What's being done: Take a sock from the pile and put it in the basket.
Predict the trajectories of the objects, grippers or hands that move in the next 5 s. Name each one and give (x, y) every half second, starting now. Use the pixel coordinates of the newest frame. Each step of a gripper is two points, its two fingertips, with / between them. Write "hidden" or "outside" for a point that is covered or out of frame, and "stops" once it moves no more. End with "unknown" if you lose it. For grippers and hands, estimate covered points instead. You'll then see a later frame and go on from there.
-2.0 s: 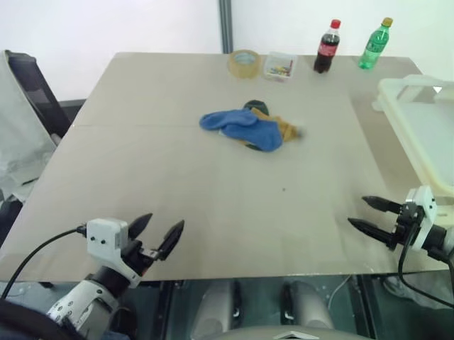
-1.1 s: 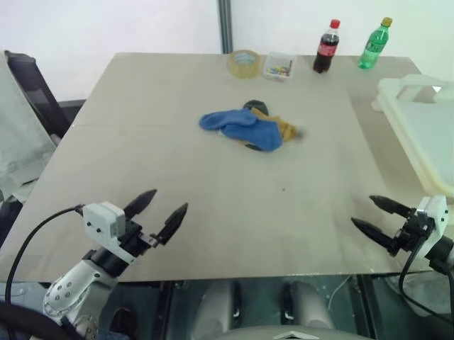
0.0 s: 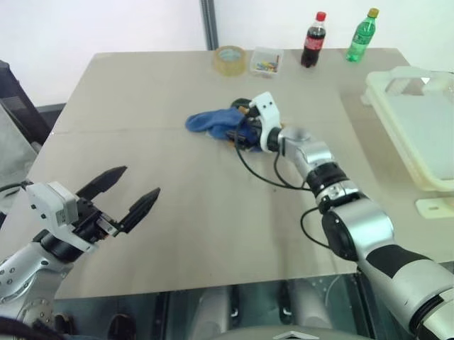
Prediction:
blue sock: (216, 119) (214, 119) (214, 119) (216, 120) (250, 156) (287, 201) (292, 205) (292, 205) (289, 205) (287, 205) (285, 205)
left gripper: (127, 166)/(160, 188) (116, 170)/(152, 190) (115, 167)/(151, 188) (115, 171)/(151, 192) (140, 181)/(167, 207) (169, 195)/(186, 225) (175, 195)/(189, 227) (175, 198)/(189, 231) (169, 186)/(185, 215) (164, 173)/(182, 199) (160, 163)/(181, 187)
right gripper: (238, 111)/(227, 132) (232, 113)/(222, 128) (234, 123)/(231, 127) (233, 118)/(231, 121) (274, 162)/(272, 166) (320, 220)/(318, 225) (328, 215)/(326, 220) (348, 203)/(340, 218) (318, 180)/(313, 191) (289, 157)/(285, 164) (266, 140)/(264, 142)

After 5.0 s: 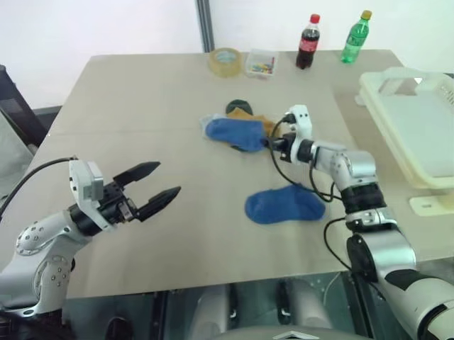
blue sock: (238, 133) (249, 145) (261, 157) (266, 161) (267, 161) (278, 178) (287, 205) stops
white plastic basket: (416, 129) (417, 130) (417, 130) (418, 130) (419, 130) (421, 131) (421, 131) (423, 132) stops
left gripper: (160, 163)/(181, 187) (188, 159)/(209, 177) (216, 155)/(236, 168) (228, 154)/(244, 162) (235, 161)/(236, 164) (238, 180)/(240, 183) (247, 204)/(248, 206) (250, 198)/(250, 200) (252, 198)/(253, 200) (249, 198)/(265, 208) (247, 196)/(264, 203)
right gripper: (266, 140)/(264, 142) (279, 148)/(277, 151) (292, 156)/(290, 159) (297, 160)/(295, 163) (297, 161)/(295, 163) (315, 169)/(314, 172) (326, 198)/(324, 200) (326, 199)/(324, 202) (319, 173)/(308, 187) (320, 187)/(303, 197) (312, 188)/(294, 196)

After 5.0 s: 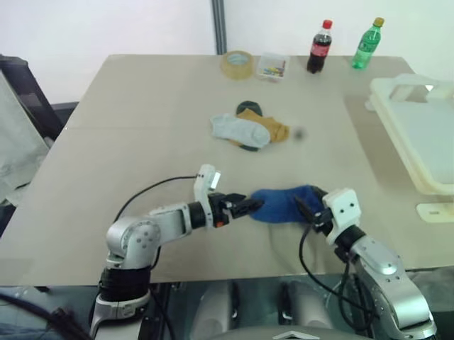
blue sock: (291, 205) (291, 205) (292, 205) (296, 203) (297, 201) (294, 202) (294, 202) (302, 200) (312, 199) (318, 200) (319, 200)
blue sock: (289, 204) (290, 204) (292, 204) (296, 202) (297, 200) (294, 200) (294, 200) (302, 199) (312, 198) (318, 199) (319, 200)
left gripper: (247, 196)/(264, 203) (250, 196)/(265, 202) (264, 201)/(273, 205) (285, 199)/(286, 203) (286, 187)/(286, 191) (274, 191)/(274, 195) (272, 195)/(272, 198) (292, 193)/(289, 198) (306, 182)/(299, 196) (317, 175)/(309, 191) (323, 173)/(316, 189)
right gripper: (312, 188)/(294, 196) (303, 197)/(289, 209) (300, 201)/(289, 215) (307, 199)/(296, 213) (315, 197)/(304, 209) (313, 199)/(302, 207) (309, 194)/(297, 207) (309, 194)/(297, 208) (321, 197)/(310, 210) (334, 191)/(322, 205) (334, 177)/(318, 198)

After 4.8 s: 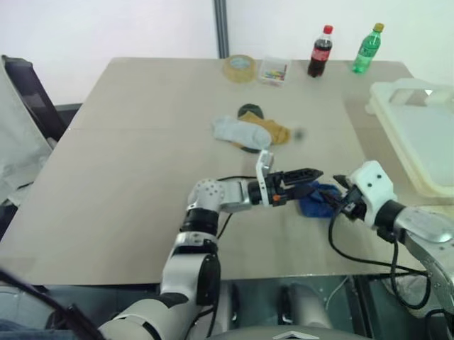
blue sock: (319, 200) (319, 200) (321, 193) (314, 191) (308, 181) (337, 165) (366, 148) (343, 154) (342, 171) (327, 184) (349, 168)
blue sock: (319, 200) (319, 200) (321, 192) (314, 190) (308, 181) (337, 164) (366, 147) (343, 153) (342, 170) (327, 184) (349, 168)
white plastic basket: (423, 137) (423, 137) (423, 137) (416, 133) (419, 132) (424, 129) (428, 126) (421, 128) stops
left gripper: (323, 173)/(316, 189) (323, 173)/(316, 190) (322, 170)/(315, 183) (304, 191)/(303, 194) (275, 168)/(289, 197) (287, 152)/(304, 184) (300, 137)/(319, 171) (300, 133)/(319, 168) (299, 134)/(318, 168) (297, 136)/(316, 169) (306, 137)/(324, 171)
right gripper: (333, 176)/(320, 192) (334, 178)/(315, 207) (333, 186)/(323, 191) (321, 193)/(318, 196) (316, 184)/(314, 188) (346, 166)/(344, 169) (376, 147)/(374, 150) (351, 154)/(349, 157) (350, 171)/(348, 174) (335, 183)/(333, 186) (356, 168)/(354, 171)

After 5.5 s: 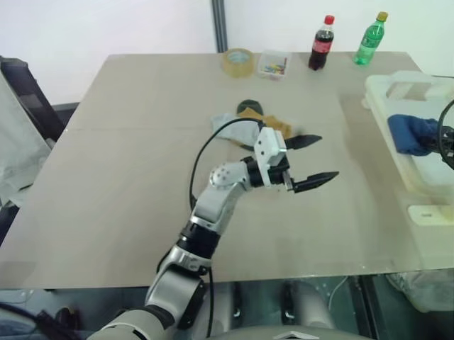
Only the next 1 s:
blue sock: (414, 135) (421, 140) (421, 147)
blue sock: (414, 134) (421, 139) (421, 146)
left gripper: (322, 137)/(338, 173) (289, 146)/(305, 177) (248, 154)/(264, 181)
right gripper: (422, 138)/(420, 142) (399, 148)/(390, 156) (360, 160)/(343, 173)

